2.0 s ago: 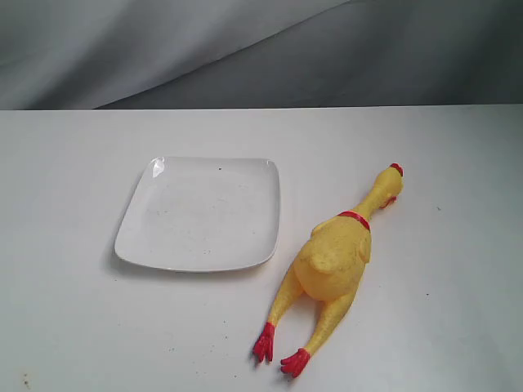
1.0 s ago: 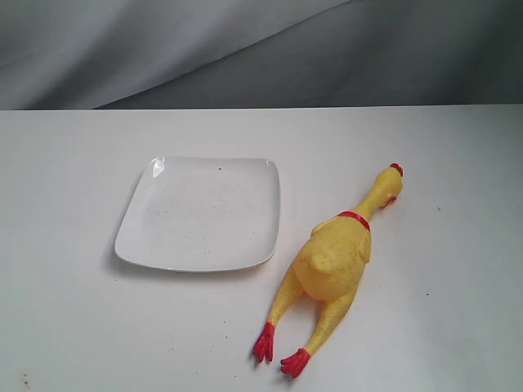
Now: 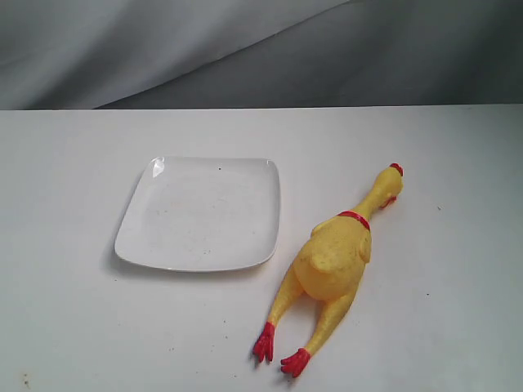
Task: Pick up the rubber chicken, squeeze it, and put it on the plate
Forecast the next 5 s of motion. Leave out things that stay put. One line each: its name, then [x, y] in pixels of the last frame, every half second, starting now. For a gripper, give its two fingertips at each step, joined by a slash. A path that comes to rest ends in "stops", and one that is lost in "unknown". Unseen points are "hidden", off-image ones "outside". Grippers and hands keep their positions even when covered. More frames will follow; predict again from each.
yellow rubber chicken: [333, 261] [333, 261] [333, 261] [333, 261] [333, 261] [333, 261] [345, 262] [380, 247] [316, 171] [226, 178] [211, 179]
robot's right gripper: outside outside outside outside [380, 157]/[411, 154] [341, 193]/[380, 201] [346, 211]/[373, 217] [367, 177]/[374, 177] [242, 80]/[249, 78] [116, 89]/[123, 84] [109, 88]/[115, 83]

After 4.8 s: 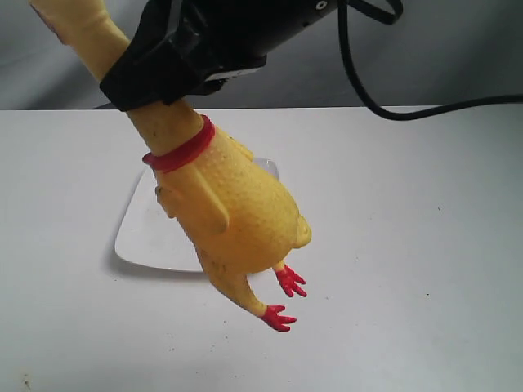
yellow rubber chicken: [211, 180] [210, 177] [212, 158] [203, 155] [165, 169] [168, 158] [166, 163] stops
robot's left gripper: outside outside outside outside [53, 221]/[96, 259] [114, 169]/[154, 192] [152, 171]/[168, 184] [138, 160]/[183, 196] [150, 170]/[168, 183] [139, 162]/[183, 195] [149, 167]/[168, 180]
robot's right gripper: [109, 93]/[116, 87] [109, 88]/[115, 83] [117, 49]/[124, 46] [113, 48]/[121, 45] [80, 58]/[88, 55] [81, 49]/[89, 46] [84, 68]/[91, 65] [83, 67]/[90, 64] stops

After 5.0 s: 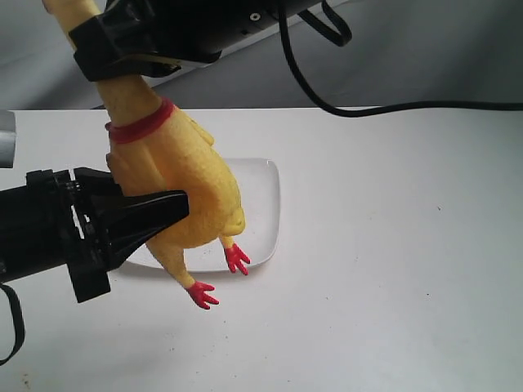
yellow rubber chicken: [164, 167] [164, 168] [166, 168] [162, 170] [164, 168] [168, 168] [244, 158] [226, 189] [232, 214] [235, 224] [235, 224]
robot's left gripper: [149, 167]/[168, 180] [154, 173]/[165, 180] [140, 165]/[185, 198] [153, 172]/[167, 182] [146, 168]/[181, 195] [141, 165]/[186, 199] [38, 116]/[101, 155] outside outside outside outside
robot's right gripper: [83, 63]/[90, 60] [83, 64]/[90, 62] [83, 65]/[90, 62] [83, 63]/[90, 60] [83, 64]/[90, 62] [86, 66]/[92, 64] [172, 76]/[176, 74] [168, 129]/[172, 127] [173, 176]/[181, 173] [184, 122]/[198, 115] outside

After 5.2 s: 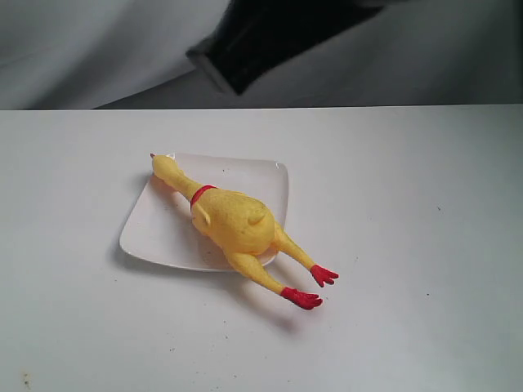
robot's right gripper: outside [466, 23]/[466, 23] outside outside outside outside outside outside outside stops

